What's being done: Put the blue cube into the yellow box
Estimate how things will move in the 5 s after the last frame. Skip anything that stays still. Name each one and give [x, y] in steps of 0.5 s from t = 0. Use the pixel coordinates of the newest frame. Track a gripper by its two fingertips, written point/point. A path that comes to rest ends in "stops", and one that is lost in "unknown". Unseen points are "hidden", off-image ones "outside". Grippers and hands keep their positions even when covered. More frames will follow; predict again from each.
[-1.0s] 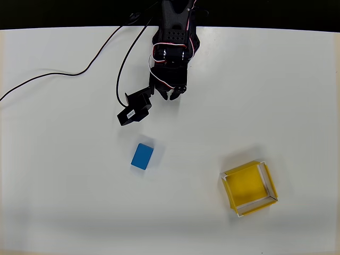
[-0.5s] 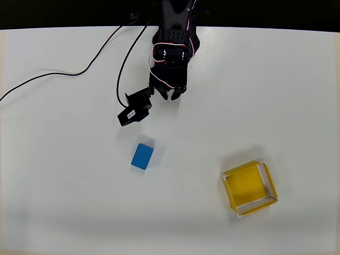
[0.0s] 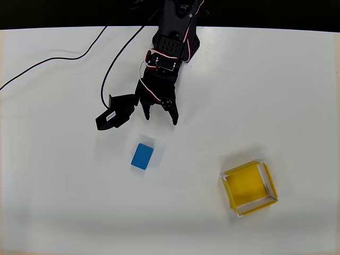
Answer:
blue cube: [142, 156] [142, 156] [142, 156] [142, 156] [140, 157] [151, 166] [198, 191] [251, 194] [250, 194] [246, 192] [257, 188]
gripper: [150, 119]/[171, 125] [125, 139]/[149, 152] [121, 152]/[144, 166] [124, 154]/[146, 168] [130, 156]/[145, 164] [139, 171]/[153, 175] [188, 202]/[206, 200] [250, 209]/[266, 202] [248, 209]/[263, 203] [241, 200]/[255, 195] [239, 201]/[260, 193]

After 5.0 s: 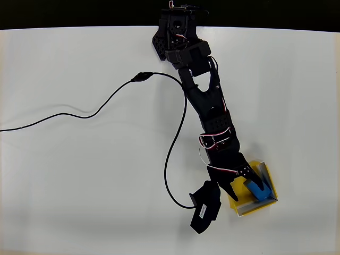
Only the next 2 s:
gripper: [239, 201]/[260, 193] [186, 202]/[189, 201] [172, 140]/[172, 140] [165, 113]/[165, 113] [167, 99]/[167, 99]

